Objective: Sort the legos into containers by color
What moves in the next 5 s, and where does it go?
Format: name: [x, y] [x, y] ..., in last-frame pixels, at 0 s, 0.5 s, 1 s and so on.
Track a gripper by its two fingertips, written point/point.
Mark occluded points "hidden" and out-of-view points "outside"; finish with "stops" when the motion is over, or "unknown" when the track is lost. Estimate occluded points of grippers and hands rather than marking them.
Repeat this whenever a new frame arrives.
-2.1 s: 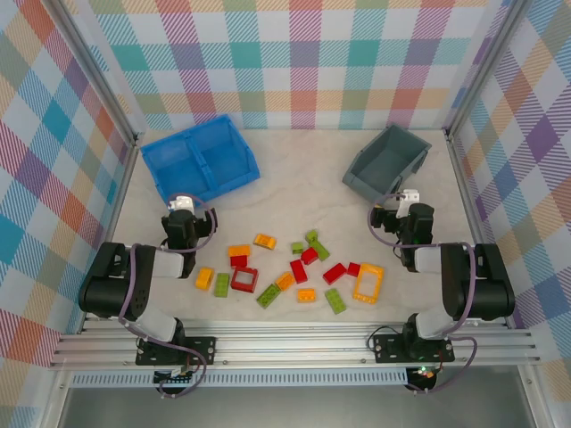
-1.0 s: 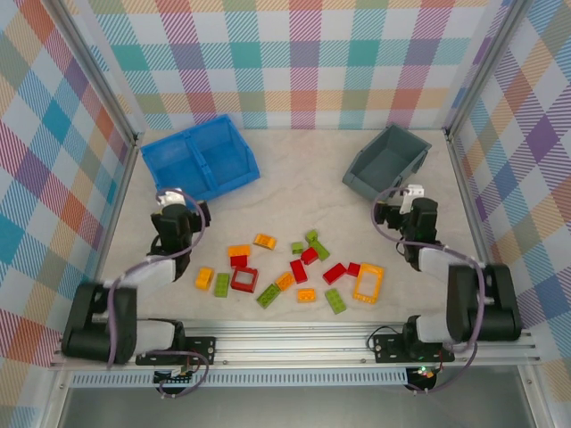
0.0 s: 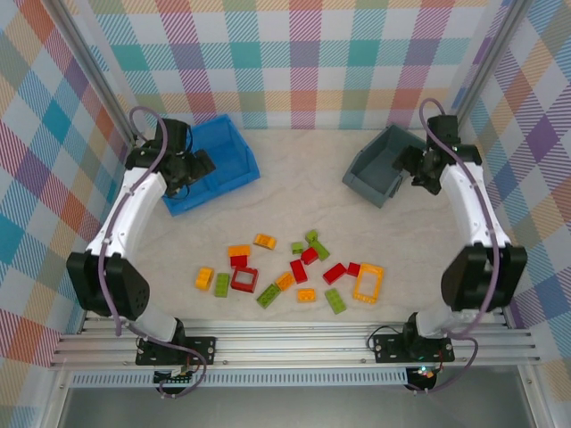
blue two-compartment bin: [201, 164] [201, 164] [201, 164] [210, 164] [237, 168] [258, 174] stops
gray bin: [386, 165] [386, 165] [380, 169] [362, 172] [344, 174] [338, 174] stops
orange lego window frame: [368, 284] [368, 284] [368, 284] [368, 284] [368, 284] [368, 284] [368, 284] [368, 284] [368, 284] [368, 283] [364, 266]
robot's left gripper: [179, 185]/[205, 168] [190, 182]/[211, 170] [191, 170]/[209, 164] [204, 163]/[205, 162] [242, 169]/[245, 169] [257, 175]/[260, 175] [261, 176]/[265, 175] [244, 164]/[264, 159] [307, 252]/[328, 257] [322, 278]/[343, 286] [321, 276]/[341, 283]
robot's right gripper: [401, 166]/[424, 182] [397, 170]/[409, 177] [401, 174]/[404, 175] [388, 174]/[391, 174] [359, 175]/[362, 176] [358, 171]/[360, 172] [353, 171]/[362, 172] [370, 152]/[387, 156] [382, 260]/[393, 265] [377, 280]/[385, 284] [379, 282]/[379, 282]

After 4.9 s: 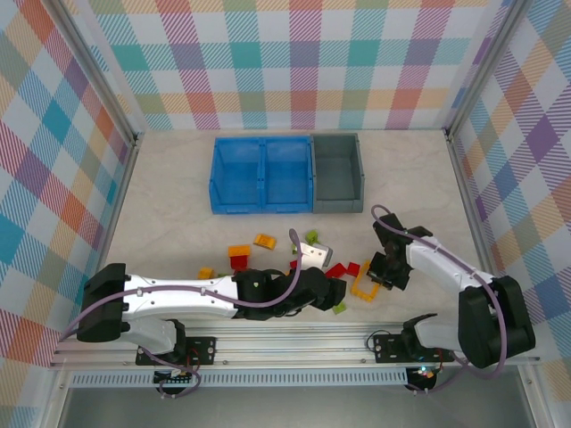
orange lego window frame: [368, 282] [350, 201] hidden hidden [326, 174] stops
red lego window frame: hidden [244, 279] [244, 279] [244, 279] [244, 279] [244, 279] [244, 279] [244, 279] [243, 279] hidden [236, 170]
robot's left gripper: [321, 276]/[341, 283] [328, 244]/[349, 250] [312, 177]/[335, 177] [318, 183]/[340, 186] [289, 209]/[310, 209] [247, 262]/[262, 258] [249, 275]/[261, 276] [251, 274]/[259, 275] [252, 277]/[254, 277] [245, 183]/[247, 182] [245, 165]/[246, 165]
robot's right gripper: [378, 283]/[379, 284] [378, 216]/[378, 216] [342, 159]/[342, 159] [335, 164]/[335, 164] [328, 163]/[335, 163] [309, 182]/[319, 180] [310, 277]/[320, 275] [302, 288]/[315, 284] [302, 287]/[315, 283] [272, 244]/[288, 237] [247, 207]/[265, 201]

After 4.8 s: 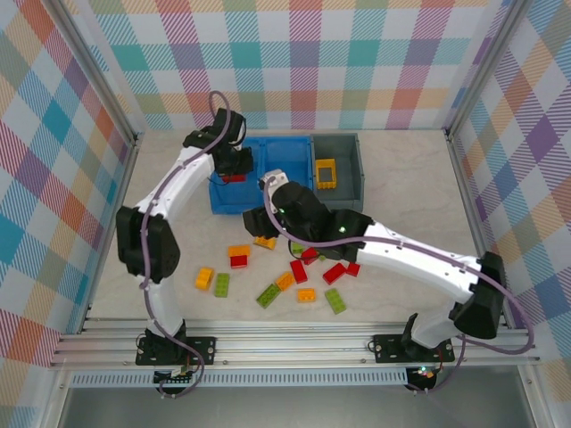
long green lego brick: [335, 300] [335, 300] [335, 300] [335, 300] [335, 300] [335, 300] [334, 300] [327, 284] [311, 248] [295, 212] [289, 197]
robot's left gripper: [242, 167]/[244, 167] [247, 165]/[248, 165] [243, 165]/[245, 165] [233, 166]/[245, 166] [239, 150]/[257, 147] [249, 248]/[270, 247] [264, 287]/[285, 291] [254, 270]/[276, 272] [233, 230]/[256, 226] [222, 247]/[244, 241] [223, 266]/[249, 262]
robot's right gripper: [247, 213]/[265, 206] [251, 206]/[268, 200] [252, 206]/[268, 200] [258, 215]/[274, 209] [298, 224]/[316, 223] [322, 284]/[343, 280] [328, 302]/[342, 299] [311, 271]/[321, 269] [282, 191]/[291, 190] [279, 190]/[294, 189] [278, 209]/[301, 204]

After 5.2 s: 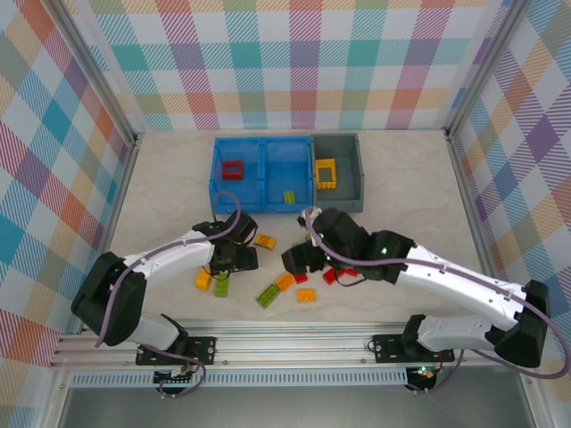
orange lego brick: [204, 278] [204, 278] [204, 278] [204, 278] [204, 278] [204, 278] [204, 278] [204, 278] [203, 280] [203, 280] [224, 256]
robot's left gripper: [224, 267]/[249, 264] [231, 266]/[246, 264] [229, 233]/[243, 231] [227, 193]/[240, 191] [224, 195]/[243, 193] [199, 181]/[221, 175] [143, 259]/[165, 247] [141, 286]/[161, 274] [145, 288]/[165, 276] [148, 288]/[167, 277] [169, 284]/[186, 274]
robot's right gripper: [285, 256]/[308, 245] [287, 269]/[309, 258] [280, 258]/[302, 248] [257, 237]/[280, 228] [257, 235]/[280, 227] [238, 247]/[257, 240] [192, 279]/[210, 277] [196, 282]/[215, 283] [196, 274]/[212, 275] [199, 273]/[208, 274] [212, 252]/[222, 252]

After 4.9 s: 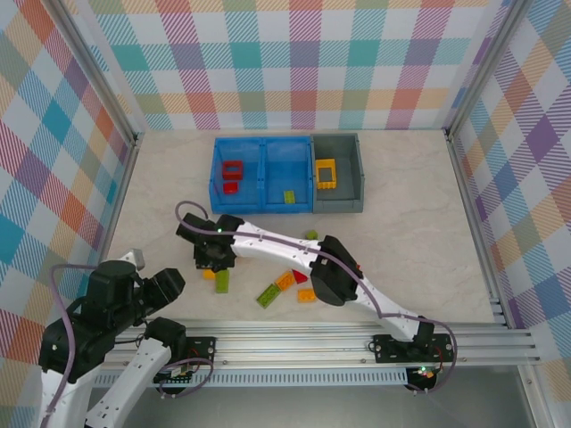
orange lego brick: [210, 269] [282, 204] [299, 200] [317, 195] [327, 193] stops
robot's left gripper: [162, 286]/[180, 276] [209, 255]/[222, 246] [284, 239]/[303, 239] [291, 234]/[312, 235] [249, 245]/[273, 243] [206, 287]/[232, 282] [218, 285]/[229, 284] [245, 216]/[254, 214] [284, 183]/[293, 183] [271, 190]/[287, 191] [283, 174]/[297, 173]
robot's right gripper: [206, 262]/[215, 263] [278, 197]/[286, 199] [337, 183]/[344, 186] [325, 180]/[339, 185] [326, 168]/[345, 173] [286, 299]/[302, 284] [282, 299]/[299, 285] [303, 224]/[327, 218] [316, 200]/[341, 201] [314, 213]/[338, 214] [317, 213]/[340, 213]

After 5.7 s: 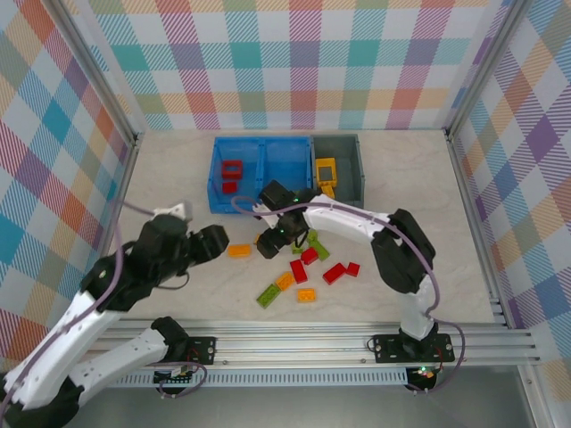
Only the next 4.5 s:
orange curved lego brick: [265, 241] [265, 241] [265, 241] hidden [341, 191] stops
robot's left gripper: [206, 240]/[225, 233] [182, 264]/[197, 255] [184, 266]/[199, 257] [223, 253]/[240, 246] [301, 226]/[323, 229] [318, 235]/[340, 240] [292, 252]/[314, 259] [293, 256]/[312, 266] [299, 253]/[315, 262] [305, 254]/[313, 259]
robot's right gripper: [266, 252]/[284, 237] [261, 248]/[274, 233] [261, 245]/[269, 237] [297, 201]/[306, 196] [339, 190]/[348, 189] [335, 193]/[349, 192] [335, 170]/[355, 171] [350, 244]/[370, 244] [350, 250]/[365, 251] [351, 247]/[367, 248]

